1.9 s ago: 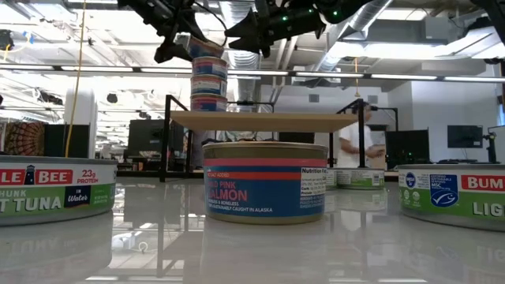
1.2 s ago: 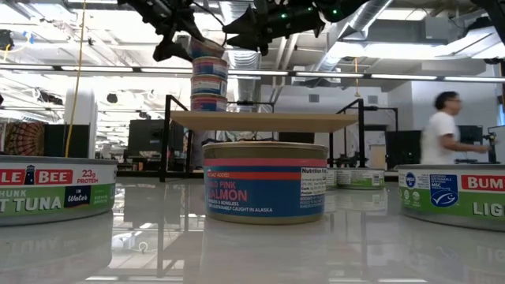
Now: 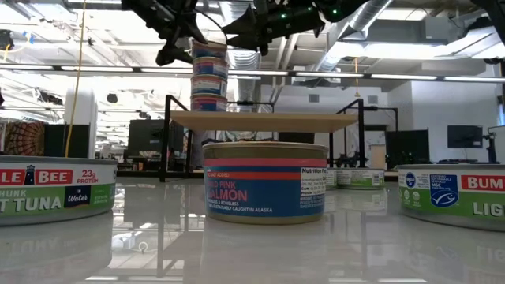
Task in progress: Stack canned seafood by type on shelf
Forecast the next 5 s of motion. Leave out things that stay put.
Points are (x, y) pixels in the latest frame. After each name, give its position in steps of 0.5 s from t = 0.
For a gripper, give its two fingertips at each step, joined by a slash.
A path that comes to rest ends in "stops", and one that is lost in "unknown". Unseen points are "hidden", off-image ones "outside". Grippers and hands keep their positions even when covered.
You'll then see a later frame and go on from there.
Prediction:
robot's left gripper: (197, 63)/(205, 45) (198, 59)/(206, 39) (199, 56)/(206, 35) (198, 58)/(205, 37) (198, 60)/(204, 41) (187, 57)/(194, 44) (188, 8)/outside (191, 6)/outside (194, 11)/outside (223, 10)/outside (215, 40)/(206, 27)
robot's right gripper: (224, 29)/(228, 42) (226, 32)/(230, 41) (230, 25)/(234, 35) (219, 38)/(222, 49) (219, 39)/(220, 51) (226, 30)/(227, 42) (242, 31)/(244, 41) (272, 3)/(273, 15) outside/(281, 6) outside outside/(280, 9)

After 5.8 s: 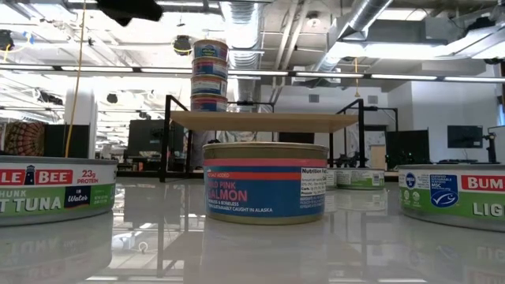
green tuna can: (41, 190) (41, 190) (41, 190) (41, 191) (41, 192) (38, 191) (69, 188) (114, 148) (149, 155) (164, 157) (162, 157)
robot's left gripper: (159, 12)/outside (84, 70)/(29, 46) (85, 142)/(65, 123) (87, 180)/(73, 169) (50, 190)/(49, 189) (68, 199)/(68, 199) (95, 200)/(95, 200) (111, 206)/(111, 206) (115, 194)/(115, 194) (151, 115)/(151, 114) (169, 100)/(170, 77)
robot's right gripper: outside outside outside outside outside outside outside outside (158, 63)/(177, 65) (208, 90)/(216, 85) (282, 95)/(282, 87)

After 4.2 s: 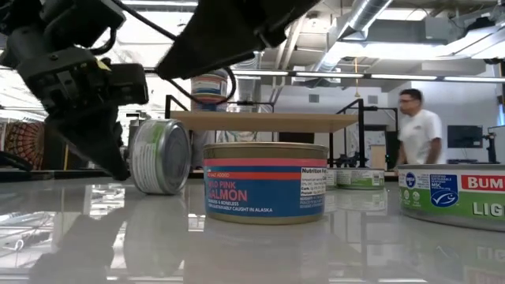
green tuna can: (161, 157) (165, 157) (161, 157) (152, 156) (149, 155) (155, 156) (160, 156) (199, 121) (249, 73) (281, 71) (302, 79)
robot's left gripper: (124, 178)/(124, 178) (157, 102)/(157, 97) (174, 117)/(179, 91) (172, 109)/(194, 96) (131, 100)/(166, 91) (140, 133)/(180, 134) (136, 147)/(152, 153) (177, 121)/(180, 132) (238, 62)/(239, 75) (281, 59)/(283, 70) (292, 65)/(292, 77)
robot's right gripper: (164, 79)/(184, 80) (247, 61)/(250, 57) (285, 83)/(285, 78) (301, 63)/(292, 61) (323, 74)/(306, 69) (354, 55)/(324, 53) (378, 25)/(345, 34) outside outside outside outside

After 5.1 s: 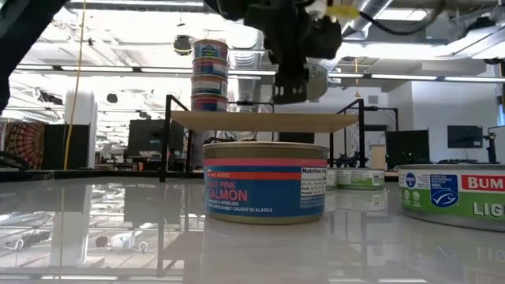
green tuna can: (306, 82) (304, 88) (301, 94) (298, 100) (295, 100) (292, 102) (291, 105) (291, 106) (290, 107) stops
robot's left gripper: (296, 69)/(296, 81) (286, 85)/(285, 97) (293, 92)/(291, 107) (293, 85)/(291, 104) (284, 91)/(280, 109) (282, 90)/(279, 106) (279, 98)/(276, 113) (297, 77)/(297, 92) (290, 87)/(290, 100) (292, 88)/(292, 101) (280, 84)/(275, 95)

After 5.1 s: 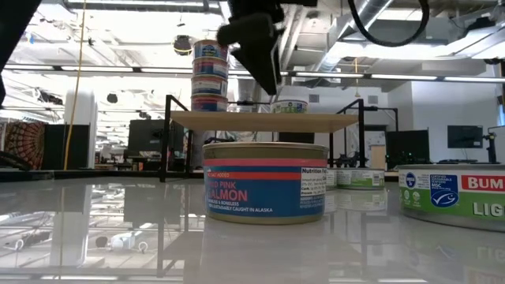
blue and pink salmon can: (265, 183) (265, 183) (265, 183) (227, 180) (186, 179) (178, 178) (178, 178) (178, 178) (178, 178) (178, 178) (179, 174)
robot's left gripper: (275, 82)/(270, 93) (264, 53)/(263, 51) (271, 107)/(288, 104) (197, 144)/(199, 159) (149, 112)/(144, 123) (208, 111)/(210, 111) (322, 23)/outside (285, 94)/(272, 76) (192, 141)/(197, 128) (182, 150)/(186, 140) (175, 173)/(177, 166)

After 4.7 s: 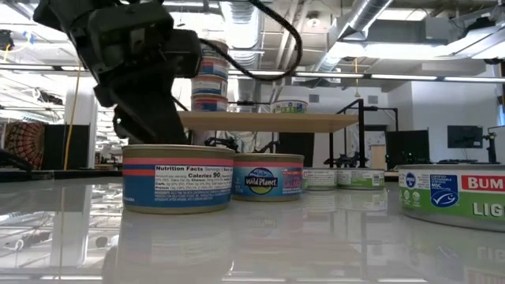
blue and pink salmon can: (178, 178) (180, 171) (183, 164) (185, 156) (185, 156) (185, 156) (186, 156) (189, 157) stops
blue and pink salmon can: (266, 177) (267, 177) (269, 177) (271, 177) (271, 177) (271, 177) (271, 177) (273, 177) stops
robot's left gripper: (180, 164)/(184, 155) (173, 172)/(173, 171) (168, 184)/(168, 184) (169, 190)/(169, 190) (179, 131)/(179, 131) (187, 59)/(185, 36) (185, 90)/(189, 76) (177, 123)/(186, 123) (181, 108)/(176, 115) (196, 125)/(195, 126) (187, 136)/(182, 139)
robot's right gripper: outside outside outside (257, 13)/(244, 30) (248, 39)/(241, 52) outside/(309, 11) outside outside outside outside outside

